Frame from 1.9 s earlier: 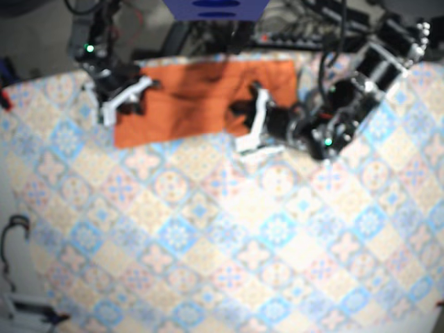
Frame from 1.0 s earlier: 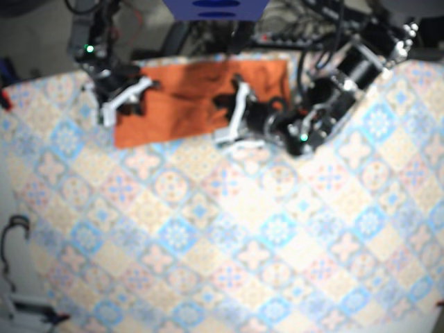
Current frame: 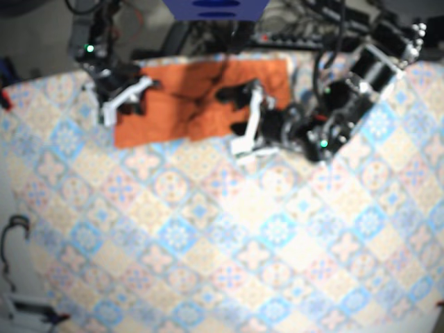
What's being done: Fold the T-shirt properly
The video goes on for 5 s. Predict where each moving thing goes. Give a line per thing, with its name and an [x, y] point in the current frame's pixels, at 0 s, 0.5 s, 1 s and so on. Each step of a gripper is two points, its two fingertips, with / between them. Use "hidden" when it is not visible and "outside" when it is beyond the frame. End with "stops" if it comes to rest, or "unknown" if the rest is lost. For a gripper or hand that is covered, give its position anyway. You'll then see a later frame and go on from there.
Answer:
orange T-shirt: [201, 101] [201, 101] [201, 101] [201, 101] [201, 101] [201, 101] [201, 101] [201, 101] [202, 101] [205, 98] [218, 100]
robot's left gripper: [241, 119]/[231, 89] [272, 113]/[269, 105] [247, 84]/[247, 84] [217, 77]/[216, 77] [270, 120]/[268, 116] [288, 120]/[281, 110] [290, 119]/[283, 109] [290, 119]/[283, 109] [290, 119]/[283, 109] [290, 119]/[283, 109] [296, 119]/[289, 109]
robot's right gripper: [149, 104]/[137, 104] [149, 104]/[137, 104] [148, 110]/[137, 110] [148, 109]/[137, 109] [157, 104]/[137, 103] [124, 110]/[110, 97] [144, 107]/[129, 96] [152, 101]/[136, 93] [154, 92]/[139, 83] [159, 78]/[156, 77] [173, 80]/[171, 80]

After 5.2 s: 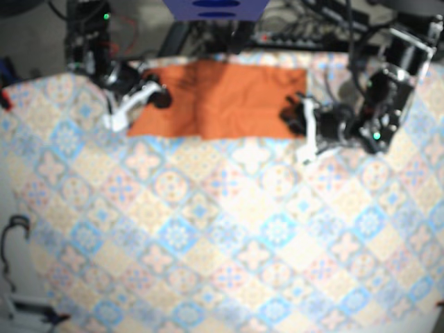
orange T-shirt: [223, 101] [228, 102] [239, 106] [251, 106] [261, 107] [268, 108] [277, 110] stops
robot's left gripper: [297, 119]/[291, 109] [298, 119]/[291, 110] [299, 119]/[292, 109] [303, 119]/[296, 109] [301, 117]/[294, 108] [300, 117]/[293, 108] [303, 118]/[295, 109] [312, 125]/[304, 117] [348, 158]/[339, 150] [364, 167]/[355, 159] [365, 167]/[355, 159]
robot's right gripper: [175, 94]/[173, 94] [185, 98]/[183, 98] [203, 107]/[201, 107] [228, 104]/[226, 106] [251, 104]/[249, 107] [269, 103]/[268, 106] [290, 107]/[289, 109] [290, 107]/[289, 110] [290, 105]/[289, 109] [293, 100]/[288, 113] [295, 97]/[289, 112]

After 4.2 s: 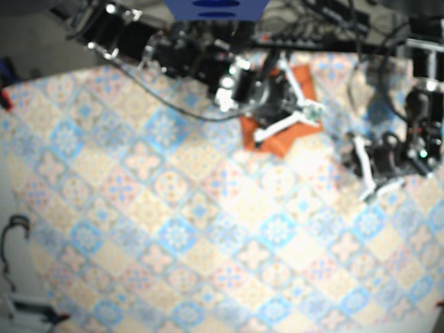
orange T-shirt: [279, 110] [278, 110] [277, 111] [276, 111] [276, 111] [276, 111] [275, 110] [272, 108] [271, 106] [271, 108] [271, 110]
robot's left gripper: [358, 163]/[349, 154] [364, 167]/[355, 159] [365, 167]/[355, 159] [381, 151]/[372, 142] [390, 98]/[384, 85] [350, 68]/[353, 57] [327, 76]/[329, 68] [307, 59]/[309, 53] [300, 49]/[303, 44] [294, 61]/[294, 60] [298, 68]/[298, 68]
robot's right gripper: [291, 103]/[289, 110] [295, 96]/[290, 111] [287, 115]/[280, 131] [253, 125]/[239, 142] [230, 144]/[214, 158] [224, 136]/[209, 149] [234, 146]/[219, 160] [225, 141]/[210, 156] [215, 140]/[201, 154] stops

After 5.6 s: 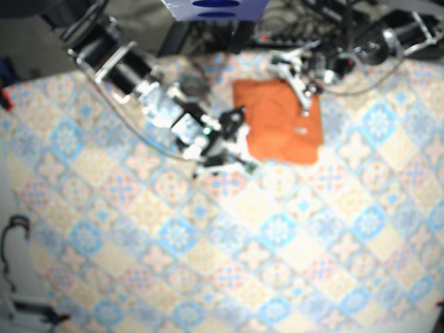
orange T-shirt: [280, 121] [284, 128] [285, 127] [287, 126] [289, 126] [292, 132] [296, 141] [298, 143] [301, 142] stops
robot's left gripper: [317, 87]/[317, 87] [335, 98]/[335, 98] [336, 98]/[336, 98] [335, 94]/[335, 94] [336, 95]/[336, 95] [340, 121]/[340, 121] [346, 147]/[346, 147] [337, 162]/[337, 162] [372, 147]/[372, 146] [358, 119]/[358, 119] [366, 136]/[366, 136]
robot's right gripper: [231, 133]/[219, 149] [226, 144]/[215, 161] [219, 162]/[208, 178] [226, 163]/[224, 167] [236, 141]/[234, 145] [238, 136]/[236, 140] [237, 131]/[236, 134] [240, 125]/[240, 129] [222, 131]/[220, 136] [208, 141]/[206, 146] [210, 141]/[208, 145]

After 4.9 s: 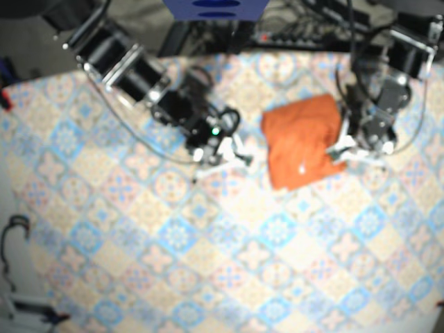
robot's left gripper: [364, 133]/[364, 133] [349, 147]/[349, 147] [340, 148]/[339, 148] [332, 160]/[332, 160] [345, 149]/[345, 149] [362, 160]/[362, 160] [376, 156]/[376, 156] [410, 68]/[409, 68] outside outside [316, 33]/[316, 33]
robot's right gripper: [210, 141]/[208, 145] [229, 130]/[227, 135] [247, 123]/[246, 128] [263, 113]/[263, 118] [245, 117]/[244, 121] [232, 126]/[231, 130] [212, 149]/[209, 154] [134, 74]/[129, 77] outside/[92, 0] outside outside

